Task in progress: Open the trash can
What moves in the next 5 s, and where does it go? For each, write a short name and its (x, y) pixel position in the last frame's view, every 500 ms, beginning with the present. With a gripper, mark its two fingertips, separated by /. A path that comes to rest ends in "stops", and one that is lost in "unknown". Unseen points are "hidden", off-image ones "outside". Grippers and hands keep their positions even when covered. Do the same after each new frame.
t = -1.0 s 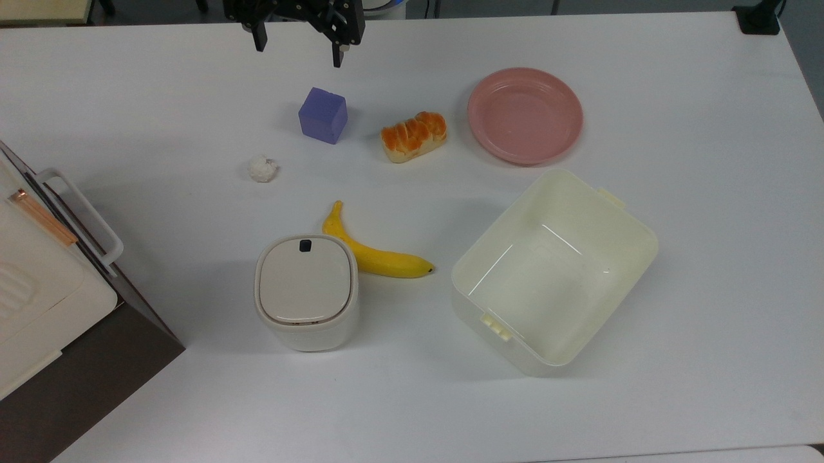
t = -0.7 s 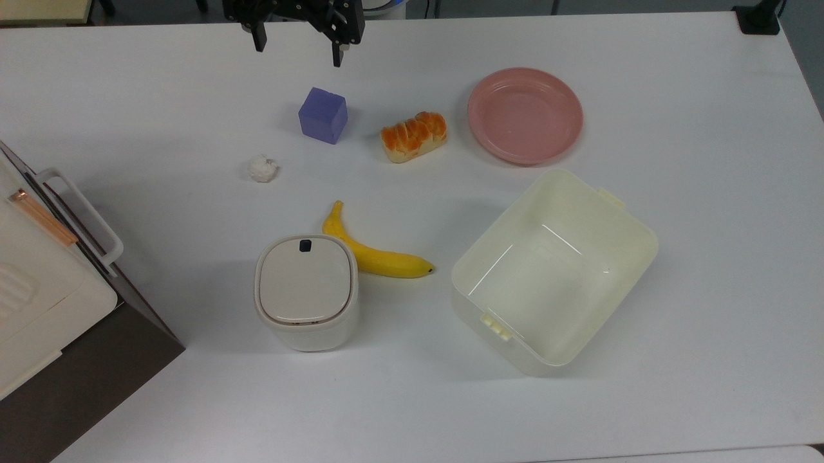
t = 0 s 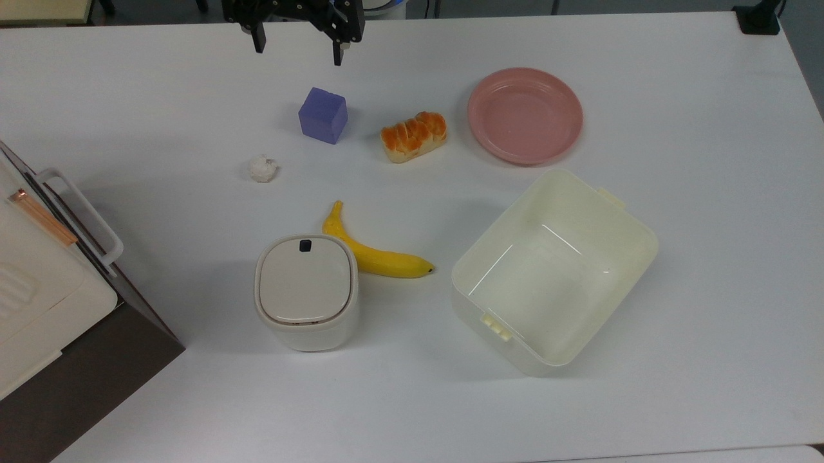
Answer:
gripper: (265, 50)/(336, 62) (266, 48)/(337, 56) (265, 48)/(337, 56) (269, 48)/(340, 56) (268, 49)/(339, 56) (276, 63)/(334, 69) (303, 159)/(304, 160) (291, 201)/(292, 202) (293, 229)/(294, 230) (296, 241)/(296, 242) (297, 249)/(297, 249)

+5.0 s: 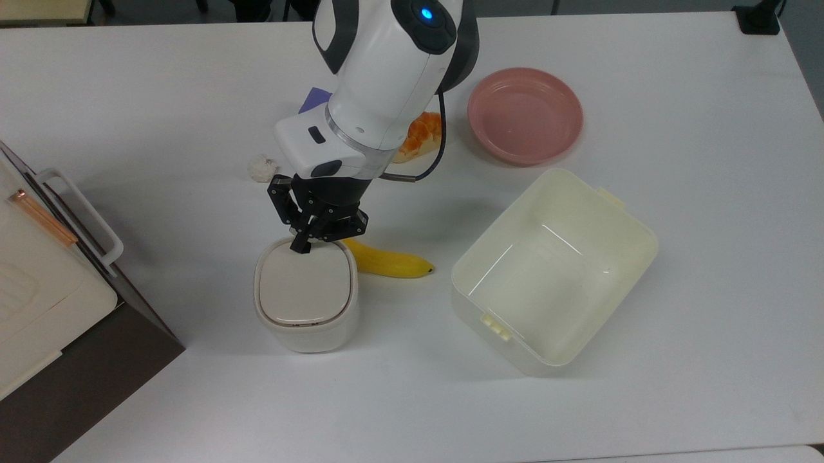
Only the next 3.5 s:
gripper: (297, 249)/(297, 249) (259, 223)/(260, 223) (254, 142)/(254, 143) (318, 94)/(321, 95) (315, 72)/(344, 75) (288, 57)/(358, 65) (277, 55)/(347, 64) (278, 50)/(349, 59)

